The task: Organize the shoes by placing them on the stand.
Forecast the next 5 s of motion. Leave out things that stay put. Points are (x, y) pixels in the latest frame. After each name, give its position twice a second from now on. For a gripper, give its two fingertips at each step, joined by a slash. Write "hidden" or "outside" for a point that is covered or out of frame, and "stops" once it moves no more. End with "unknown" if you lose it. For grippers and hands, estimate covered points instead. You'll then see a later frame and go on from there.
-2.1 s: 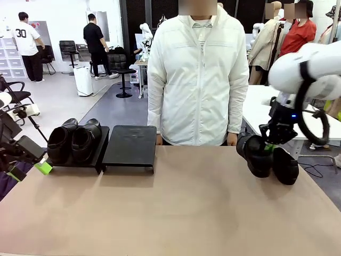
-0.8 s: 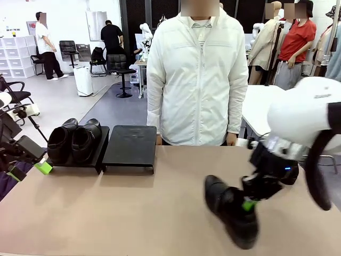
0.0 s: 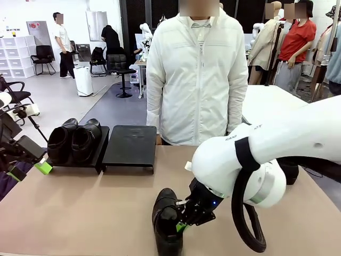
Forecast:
black leather shoe: (167, 224) (164, 217) stops
robot's left gripper: (47, 172)/(25, 178) (47, 172)/(25, 178) (47, 172)/(25, 178) (47, 172)/(25, 177) (47, 172)/(25, 177) (47, 172)/(25, 177) (47, 172)/(25, 177) (76, 165)/(50, 172) (184, 169)/(156, 174) (190, 169)/(162, 172) (194, 194)/(165, 196)
robot's right gripper: (180, 231)/(179, 231) (175, 222)/(174, 221) (181, 222)/(168, 218) (216, 207)/(194, 196) (304, 196)/(284, 175) (311, 193)/(292, 172) stops

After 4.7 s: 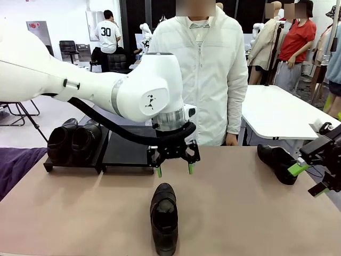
black leather shoe: (164, 219) (164, 219) (164, 219) (164, 219) (164, 219) (164, 218) (165, 207) (150, 180) (151, 184) (118, 155) (101, 139)
robot's left gripper: (190, 174)/(162, 176) (194, 207)/(165, 210) (190, 212)/(162, 217) (187, 211)/(165, 215) (180, 214)/(171, 215) (176, 214)/(175, 214) (176, 200)/(175, 201) (163, 174)/(162, 174) (163, 178)/(162, 178) (127, 142)/(126, 142) (110, 132)/(108, 132)

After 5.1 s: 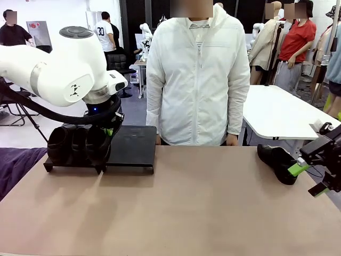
black leather shoe: (102, 140) (104, 136) (112, 135) (116, 138) (118, 140) stops
robot's left gripper: (110, 133)/(109, 133) (109, 132)/(108, 132) (118, 129)/(117, 129) (122, 130)/(121, 130) (127, 131)/(118, 130) (132, 125)/(113, 124) (126, 125)/(102, 122) (94, 155)/(62, 157) (89, 161)/(57, 165) (91, 158)/(59, 162) (91, 159)/(59, 162)

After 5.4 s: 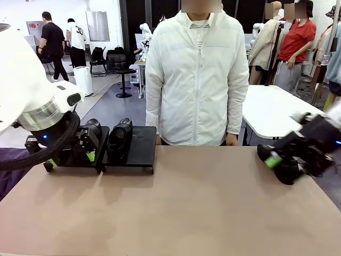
robot's right gripper: (292, 181)/(269, 166) (289, 179)/(266, 165) (284, 175)/(261, 161) (280, 170)/(256, 158) (284, 150)/(261, 143) (282, 150)/(261, 145) (284, 159)/(263, 153) (280, 163)/(263, 158) (273, 162)/(266, 160) (272, 158)/(271, 158) (272, 149)/(271, 149)

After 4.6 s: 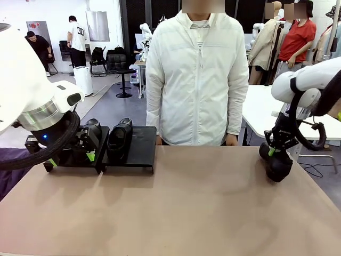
black leather shoe: (276, 162) (280, 165) (292, 195) (269, 201) (212, 217) (180, 205) (184, 204) stops
robot's right gripper: (272, 156)/(271, 156) (274, 155)/(273, 154) (286, 185)/(285, 184) (262, 191)/(261, 191) (205, 219)/(204, 219) (173, 200)/(172, 200) (172, 197)/(171, 196) (179, 198)/(176, 198) (184, 192)/(167, 188) (283, 170)/(255, 154) (331, 159)/(310, 135)

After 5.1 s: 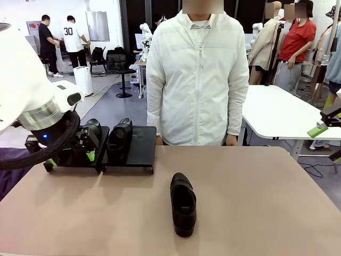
black leather shoe: (183, 205) (183, 205) (183, 205) (183, 205) (183, 205) (183, 205) (183, 205) (183, 205) (182, 205) (178, 199) (158, 172)
robot's left gripper: (91, 158)/(59, 162) (91, 158)/(59, 162) (97, 159)/(64, 163) (190, 179)/(160, 179) (197, 193)/(170, 191) (188, 198)/(162, 196) (182, 201)/(156, 201) (177, 205)/(158, 205) (172, 206)/(167, 206) (173, 204)/(172, 204) (150, 162)/(149, 162)

